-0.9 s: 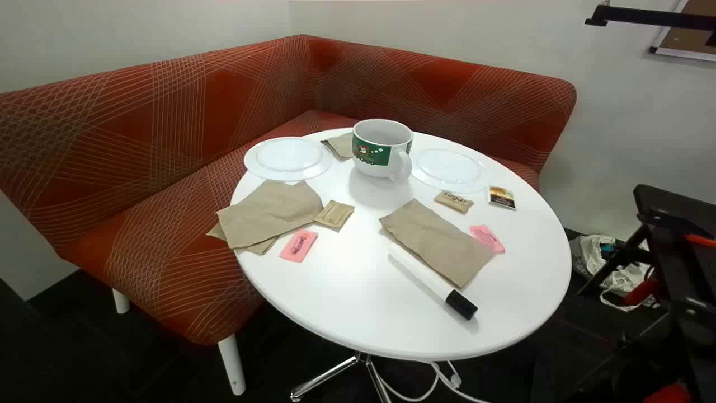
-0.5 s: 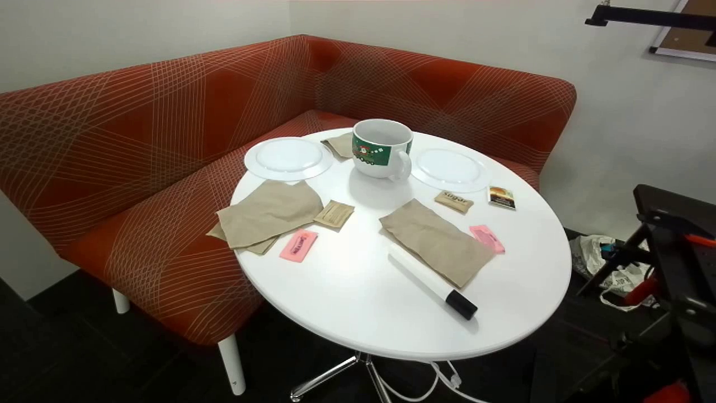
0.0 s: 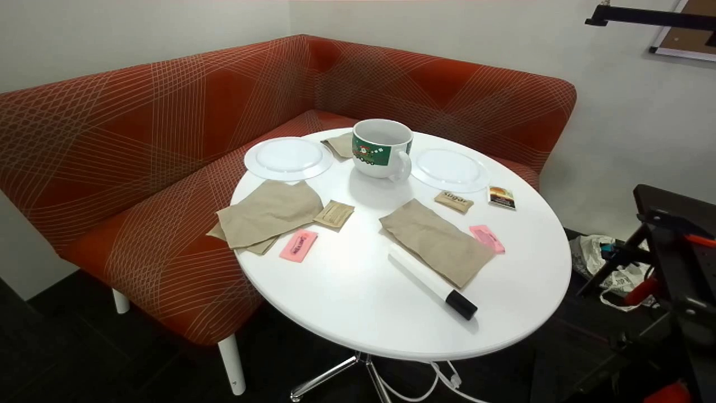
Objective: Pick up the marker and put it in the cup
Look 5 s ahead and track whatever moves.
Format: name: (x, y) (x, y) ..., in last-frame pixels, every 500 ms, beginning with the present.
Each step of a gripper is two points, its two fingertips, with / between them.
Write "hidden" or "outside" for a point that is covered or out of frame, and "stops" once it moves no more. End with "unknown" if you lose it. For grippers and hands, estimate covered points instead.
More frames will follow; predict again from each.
white marker with black cap: (432, 283) (432, 283) (432, 283) (432, 283) (432, 283) (432, 283) (432, 283) (432, 283) (427, 287) (414, 268) (395, 197)
gripper: outside (552, 79)/(557, 81) (537, 172)/(517, 199) (507, 224)/(474, 257) (475, 238)/(436, 270) (457, 256)/(416, 294) (452, 263)/(412, 302) (449, 267)/(409, 305) (437, 280)/(414, 301) (427, 283)/(418, 291) (401, 200)/(390, 203)

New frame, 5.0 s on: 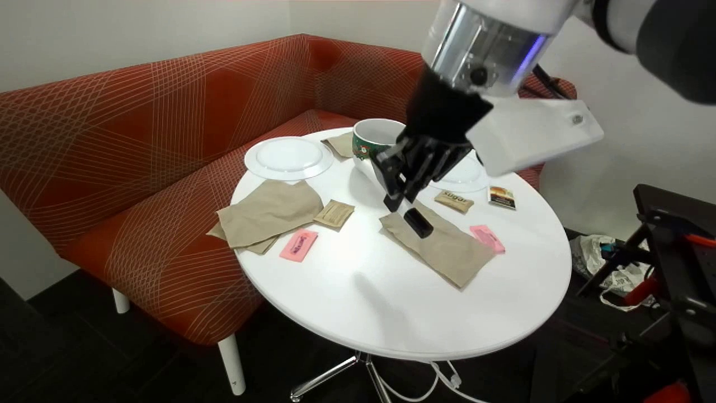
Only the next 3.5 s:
white marker with black cap: (395, 197) (386, 88) (380, 64) (383, 84) (385, 104) (383, 122) (382, 134) (381, 135)
gripper: (401, 200)/(390, 203) (391, 90)/(379, 88) (383, 70)/(372, 67) (382, 97)/(373, 96) (389, 106)/(379, 106) (400, 113)/(369, 113) (406, 113)/(362, 111) (404, 91)/(358, 84)

